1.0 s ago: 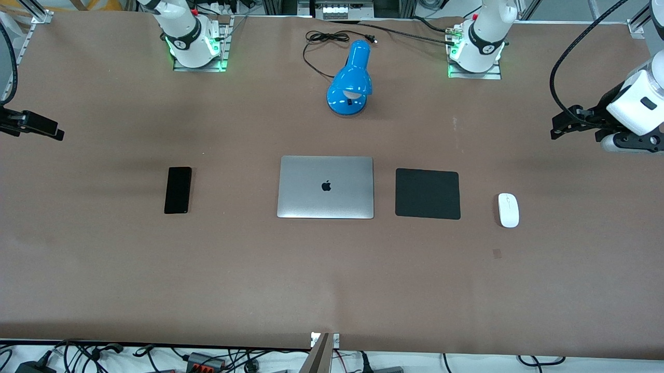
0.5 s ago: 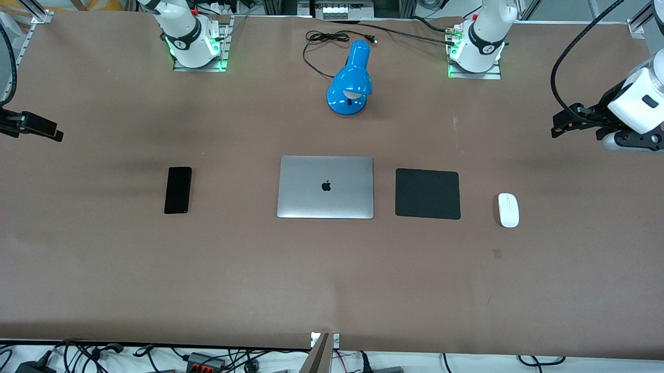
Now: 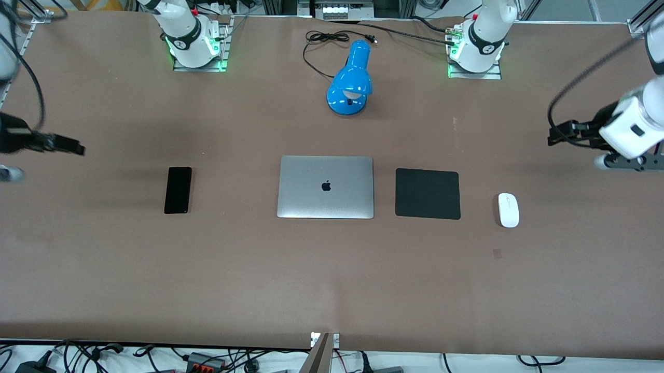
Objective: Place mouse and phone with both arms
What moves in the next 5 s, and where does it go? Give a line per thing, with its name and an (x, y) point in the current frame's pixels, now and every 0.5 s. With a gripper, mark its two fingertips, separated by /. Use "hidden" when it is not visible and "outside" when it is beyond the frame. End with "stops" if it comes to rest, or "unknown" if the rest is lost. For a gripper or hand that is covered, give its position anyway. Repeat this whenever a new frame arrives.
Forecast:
black phone: (178, 190) (178, 190) (178, 190) (178, 190) (178, 190) (178, 190) (178, 190) (203, 193) (233, 192) (240, 194) (244, 195)
white computer mouse: (508, 210) (508, 210) (508, 210) (508, 210) (508, 210) (511, 210) (486, 201) (442, 198) (433, 196) stops
robot's left gripper: (550, 143)/(588, 144) (528, 190)/(560, 191) (501, 206)/(529, 208) (493, 213)/(519, 214) (495, 214)/(512, 216) (499, 216)/(517, 217) (481, 205)/(502, 208) (426, 203)/(443, 205) (423, 199)/(440, 202) (420, 198)/(446, 202) (433, 199)/(462, 203)
robot's right gripper: (48, 150)/(84, 153) (106, 190)/(136, 191) (143, 193)/(170, 196) (157, 186)/(183, 188) (161, 185)/(186, 188) (165, 187)/(190, 189) (168, 189)/(189, 190) (190, 192)/(212, 193) (221, 189)/(243, 191) (230, 192)/(252, 191) (229, 198)/(255, 197)

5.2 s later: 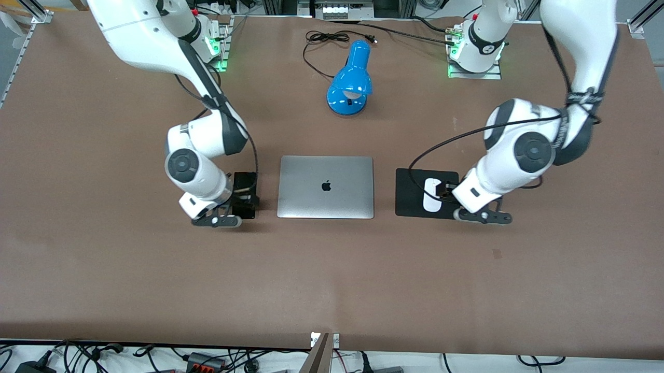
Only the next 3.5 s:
robot's left gripper: (442, 196)/(473, 199) (483, 190)/(517, 193) (525, 171)/(564, 175) (525, 166)/(563, 170) (544, 169)/(584, 172) (556, 144)/(599, 146) (552, 139)/(593, 140) (551, 138)/(593, 140)
robot's right gripper: (224, 207)/(252, 207) (156, 212)/(187, 217) (105, 195)/(137, 205) (38, 153)/(72, 167) (19, 153)/(54, 169) (16, 129)/(53, 144) (1, 124)/(38, 137) (15, 131)/(54, 141)

